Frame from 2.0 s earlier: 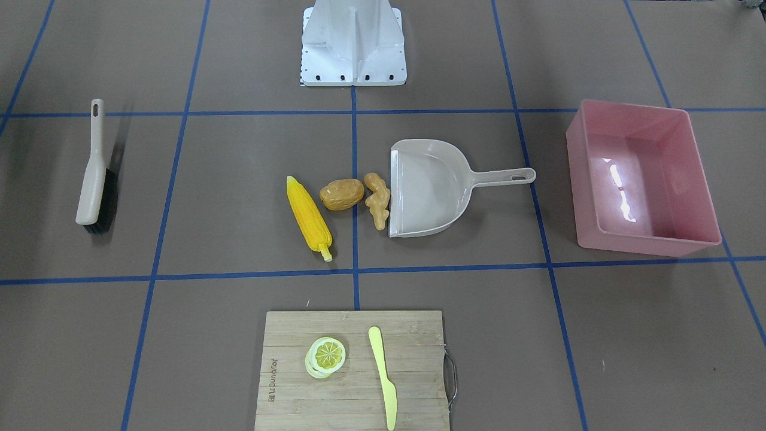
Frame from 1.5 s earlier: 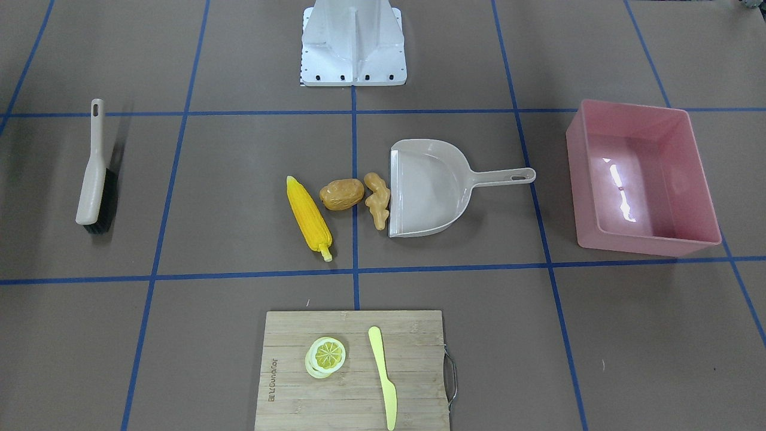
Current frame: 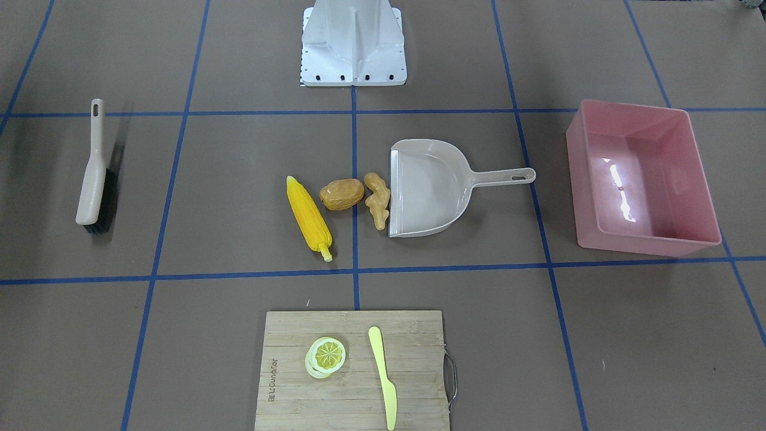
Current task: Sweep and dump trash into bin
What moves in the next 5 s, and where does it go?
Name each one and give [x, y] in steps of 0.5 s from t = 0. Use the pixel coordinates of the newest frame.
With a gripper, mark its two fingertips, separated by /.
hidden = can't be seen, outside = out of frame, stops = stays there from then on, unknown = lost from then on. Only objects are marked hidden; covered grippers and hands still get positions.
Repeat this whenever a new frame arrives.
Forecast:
robot's left gripper: outside outside outside outside outside outside outside [744, 171]/[694, 144] [648, 177]/[621, 140] [591, 168]/[576, 132] [561, 181]/[550, 144]
robot's right gripper: outside outside outside outside outside outside [57, 176]/[3, 179] [99, 155]/[52, 160] [128, 145]/[85, 149] [120, 137]/[76, 139] [121, 135]/[77, 137]

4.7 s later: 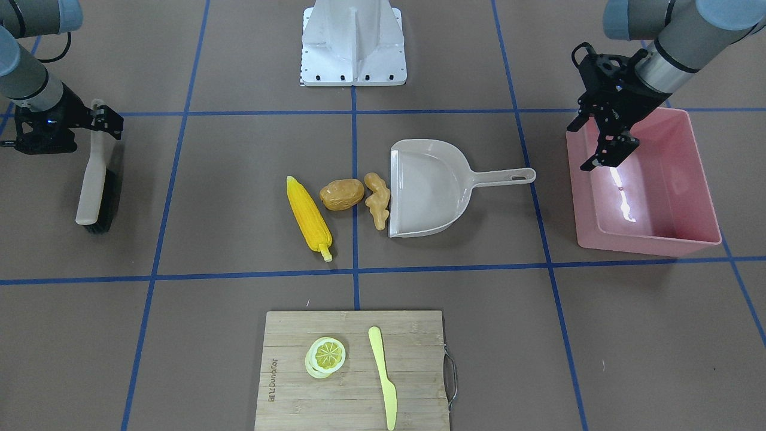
white hand brush with black bristles: [96, 184] [96, 184] [96, 184] [99, 184] [114, 186] [134, 187] [165, 186] [187, 185] [210, 184] [246, 194] [281, 204]
robot's left gripper: [581, 170]/[567, 134] [556, 186]/[546, 150] [541, 188]/[533, 152] [522, 187]/[515, 151] [515, 193]/[509, 156] [509, 203]/[503, 166] stops
robot's right gripper: [119, 136]/[76, 138] [122, 135]/[79, 137] [121, 134]/[90, 136] [114, 133]/[102, 133] [115, 122]/[102, 122] [153, 129]/[139, 130] [173, 134]/[160, 135] [187, 134]/[173, 135] [209, 134]/[196, 135] [237, 145]/[225, 146] [269, 151]/[257, 152]

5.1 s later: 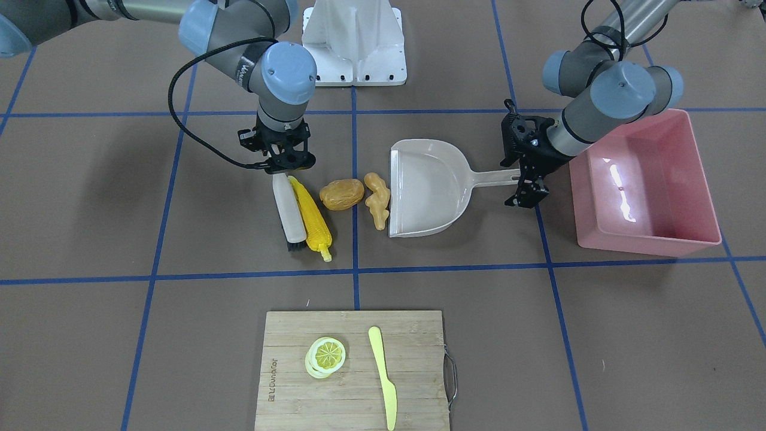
white hand brush with black bristles: [288, 206] [319, 203] [350, 201] [364, 200] [368, 200] [370, 193] [374, 187] [379, 181] [383, 175] [355, 170] [281, 171]
white dustpan: [436, 187] [436, 187] [436, 187] [436, 187] [436, 187] [436, 187] [435, 186] [434, 185] [432, 185] [430, 182] [453, 180]
yellow corn cob: [311, 218] [341, 211] [371, 205] [383, 202] [386, 201] [388, 197] [395, 193] [403, 189] [410, 185] [411, 182] [434, 181]
brown potato: [341, 194] [361, 181] [381, 168] [389, 163] [392, 161] [397, 158] [408, 159] [420, 162] [432, 165] [434, 164] [454, 160]
tan ginger root: [378, 200] [392, 198] [405, 196] [412, 196] [414, 196] [415, 196] [422, 199] [431, 201] [440, 204] [441, 203] [466, 201]
robot's right gripper: [277, 151]/[265, 152] [314, 145]/[303, 148] [342, 145]/[331, 147] [360, 147]/[349, 150] [360, 149]/[349, 152] [360, 142]/[350, 144] [379, 127]/[368, 130] [394, 120]/[383, 123] [390, 121]/[380, 124] [369, 114]/[358, 117] [308, 105]/[297, 107]

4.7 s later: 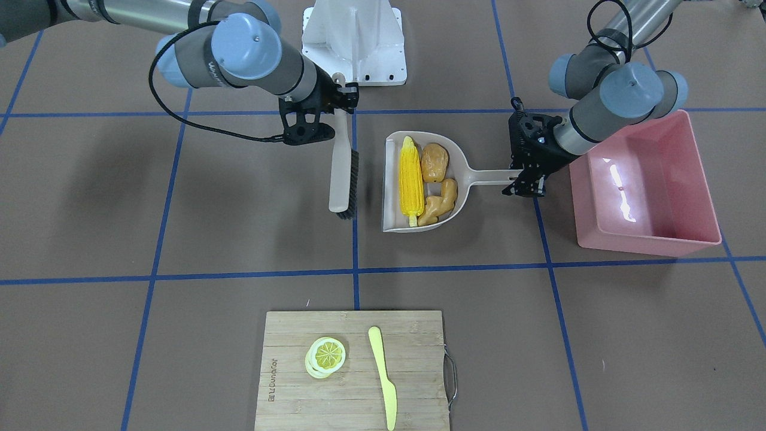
white hand brush with black bristles: [343, 169] [250, 172] [157, 174] [99, 176] [102, 174] stops
white dustpan: [430, 181] [465, 179] [500, 178] [547, 173] [615, 160] [684, 148] [719, 137] [717, 128] [714, 119] [676, 119] [606, 126]
yellow corn cob: [410, 181] [446, 181] [482, 181] [530, 177] [601, 167] [672, 157] [694, 160] [659, 178] [624, 195] [608, 204] [608, 204]
brown potato: [433, 163] [464, 159] [495, 156] [538, 149] [600, 137] [663, 126] [682, 124] [649, 133] [617, 142] [602, 145] [601, 143]
tan ginger root: [440, 202] [479, 200] [517, 199] [567, 190] [635, 169] [704, 149] [722, 143] [682, 154] [642, 165] [623, 170] [621, 169]
robot's left gripper: [502, 195]/[501, 182] [497, 192]/[495, 179] [543, 183]/[536, 169] [637, 161]/[625, 149] [709, 115]/[695, 105] [740, 91]/[725, 83] [763, 76]/[747, 69] outside/[765, 51] outside outside [728, 98]/[717, 85]
robot's right gripper: [354, 111]/[343, 113] [279, 111]/[268, 113] [163, 127]/[152, 129] [109, 119]/[97, 121] [104, 122]/[93, 123] [111, 123]/[99, 124] [118, 122]/[105, 123] [131, 119]/[89, 123] [105, 147]/[59, 151] [10, 164]/outside outside

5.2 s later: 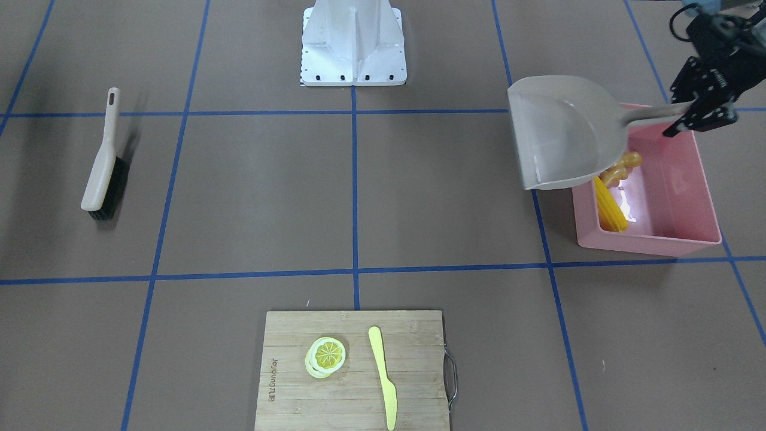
white dustpan: [571, 129] [463, 166] [425, 180] [411, 186] stops
robot's left gripper: [662, 136]/[656, 122] [537, 189]/[536, 176] [485, 192]/[484, 179] [487, 198]/[484, 185] [490, 200]/[487, 188] [486, 197]/[484, 185] [484, 195]/[482, 183] [483, 194]/[481, 179] [488, 187]/[484, 153] [545, 175]/[533, 140] [704, 177]/[664, 147]

